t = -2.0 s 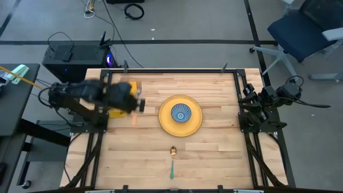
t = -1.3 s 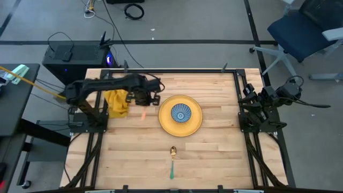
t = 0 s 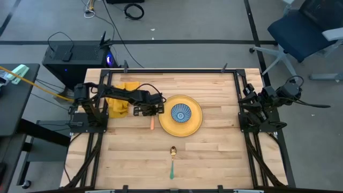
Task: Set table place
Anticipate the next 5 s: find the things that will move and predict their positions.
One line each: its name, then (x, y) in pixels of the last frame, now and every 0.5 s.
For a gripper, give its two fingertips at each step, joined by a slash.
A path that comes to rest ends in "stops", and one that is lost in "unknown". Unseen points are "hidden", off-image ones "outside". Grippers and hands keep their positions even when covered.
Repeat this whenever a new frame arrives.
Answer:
robot's left gripper: (153, 115)/(154, 115) (152, 115)/(154, 115) (152, 116)/(154, 116) (153, 116)/(156, 116) (153, 116)/(156, 116) (153, 116)/(158, 116) (148, 112)/(153, 111) (136, 119)/(140, 119) (151, 138)/(154, 138) (168, 154)/(172, 153) (167, 162)/(171, 162)

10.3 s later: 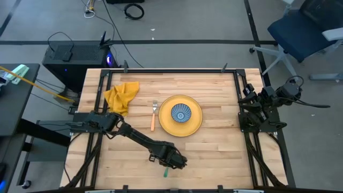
gold spoon with green handle: (169, 161) (170, 160) (177, 144) (178, 117) (182, 113) (179, 113) (175, 114) (171, 116) (173, 117) (176, 122) (177, 118)
robot's left gripper: (168, 161)/(168, 161) (171, 163)/(171, 163) (178, 145)/(178, 145) (182, 111)/(182, 111) (182, 117)/(182, 117) (179, 117)/(179, 117) (172, 109)/(172, 109) (170, 118)/(170, 118) (172, 120)/(172, 120) (176, 123)/(176, 123) (176, 120)/(176, 120)

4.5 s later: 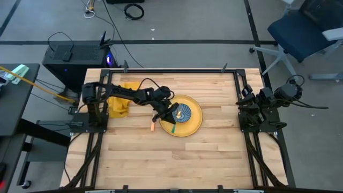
robot's left gripper: (176, 123)/(176, 123) (176, 120)/(176, 120) (176, 120)/(176, 120) (176, 120)/(177, 120) (176, 120)/(177, 120) (176, 120)/(177, 119) (175, 117)/(177, 116) (173, 118)/(175, 117) (174, 118)/(176, 116) (175, 116)/(177, 115) (178, 95)/(179, 94)

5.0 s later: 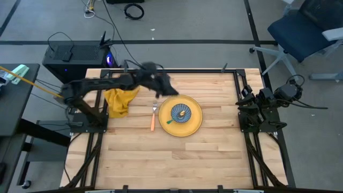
robot's left gripper: (178, 95)/(179, 94) (148, 79)/(150, 78) (137, 98)/(138, 98) (139, 98)/(140, 99) (120, 94)/(118, 96) (72, 98)/(70, 101) (61, 105)/(59, 108) (86, 115)/(83, 118) (99, 122)/(97, 124) (105, 124)/(103, 125) (126, 133)/(125, 135)
robot's right gripper: (238, 108)/(236, 104) (238, 109)/(236, 104) (238, 109)/(236, 105) (238, 109)/(236, 105) (238, 108)/(236, 104) (288, 80)/(284, 75) (293, 80)/(288, 75) (271, 95)/(266, 91) (257, 105)/(252, 102) (249, 111)/(244, 108) (225, 127)/(223, 122)

